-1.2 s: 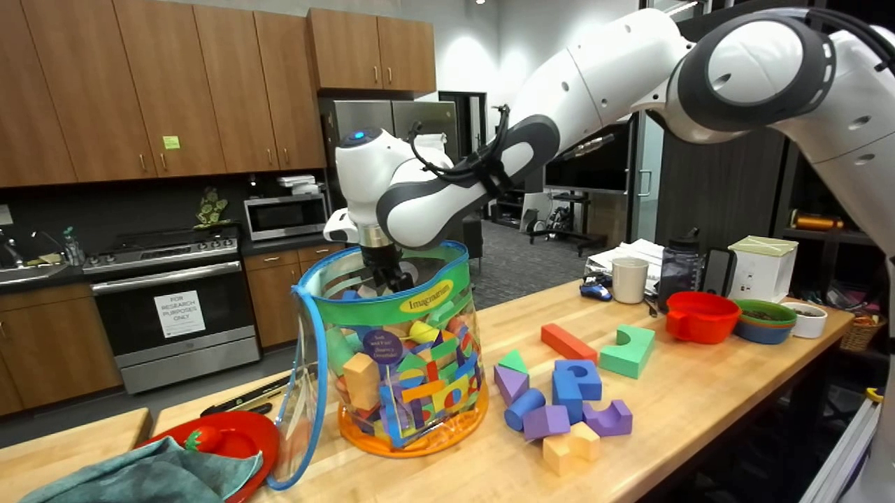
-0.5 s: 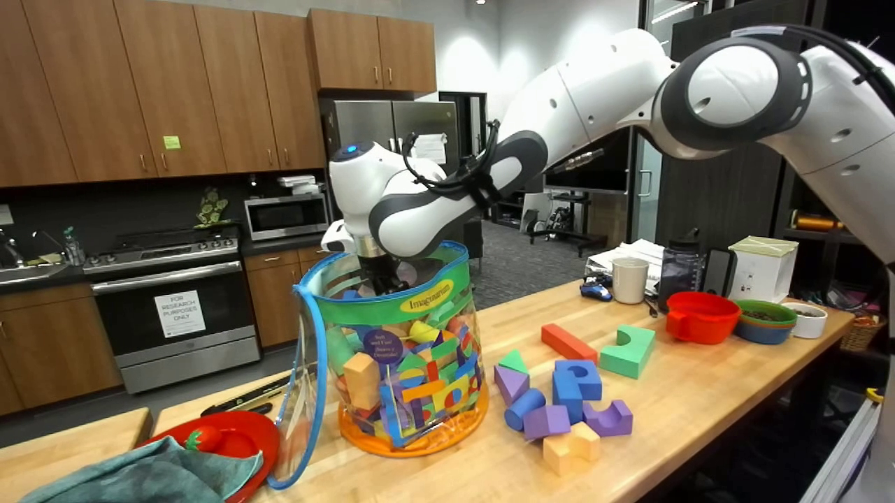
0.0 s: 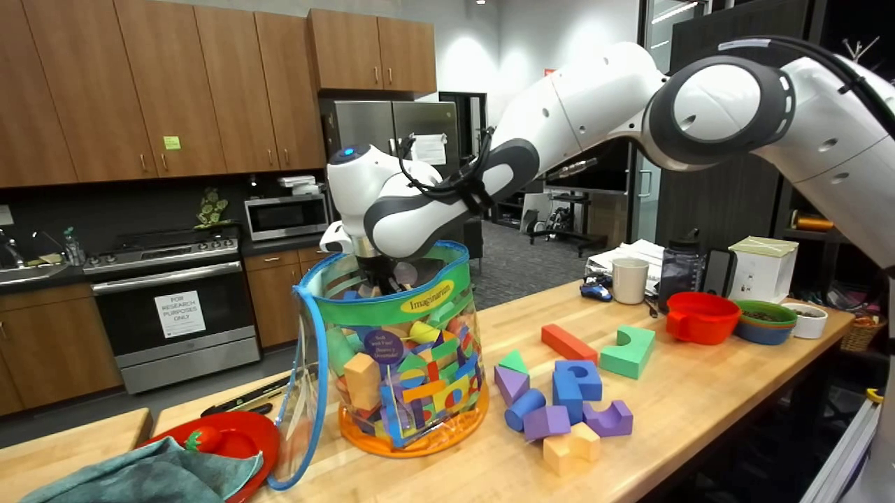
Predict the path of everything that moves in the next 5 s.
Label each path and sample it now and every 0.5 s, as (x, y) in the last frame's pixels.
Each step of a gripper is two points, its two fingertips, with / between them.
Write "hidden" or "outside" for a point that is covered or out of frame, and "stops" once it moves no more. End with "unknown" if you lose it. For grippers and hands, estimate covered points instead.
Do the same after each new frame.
tan arch block: (387, 289) (391, 281) (393, 264) (392, 233) (392, 201) (421, 199) (461, 209) (506, 234) (543, 262) (559, 296) (556, 321)
clear bag of toy blocks: (396, 349) (396, 345) (396, 340) (396, 335) stops
gripper: (386, 300)/(397, 311) (390, 298)/(395, 302) (386, 270)/(390, 274) (382, 237)/(387, 240) (387, 207)/(392, 210) (414, 184)/(419, 187) (461, 207)/(466, 210) (507, 244)/(512, 247) (549, 268)/(554, 274) (554, 312)/(557, 319) (537, 341)/(540, 349)

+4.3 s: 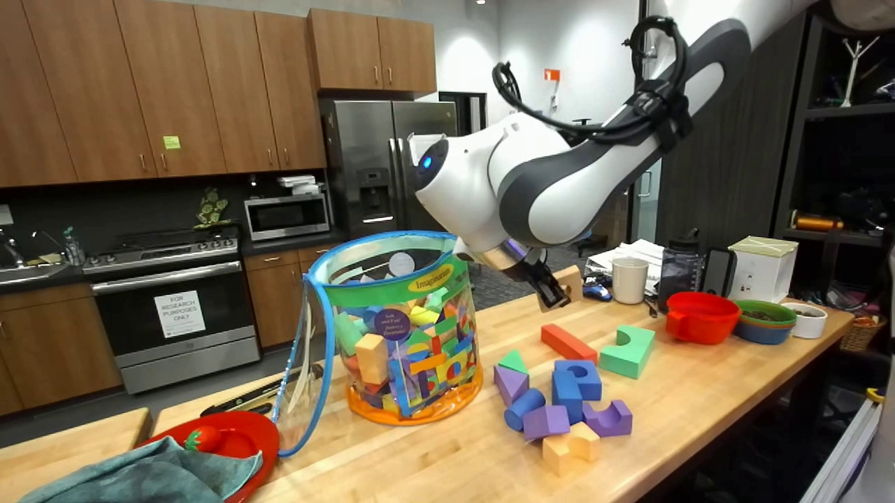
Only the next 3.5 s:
tan arch block: (559, 288) (557, 313) (554, 338) (551, 352) (547, 342) (543, 335) (534, 369) (536, 372)
gripper: (560, 295)/(564, 302) (539, 337)/(542, 344) (541, 345)/(544, 352) (549, 355)/(554, 362) (544, 338)/(549, 345) (539, 330)/(546, 341) (531, 320)/(553, 350) (518, 274)/(541, 306)

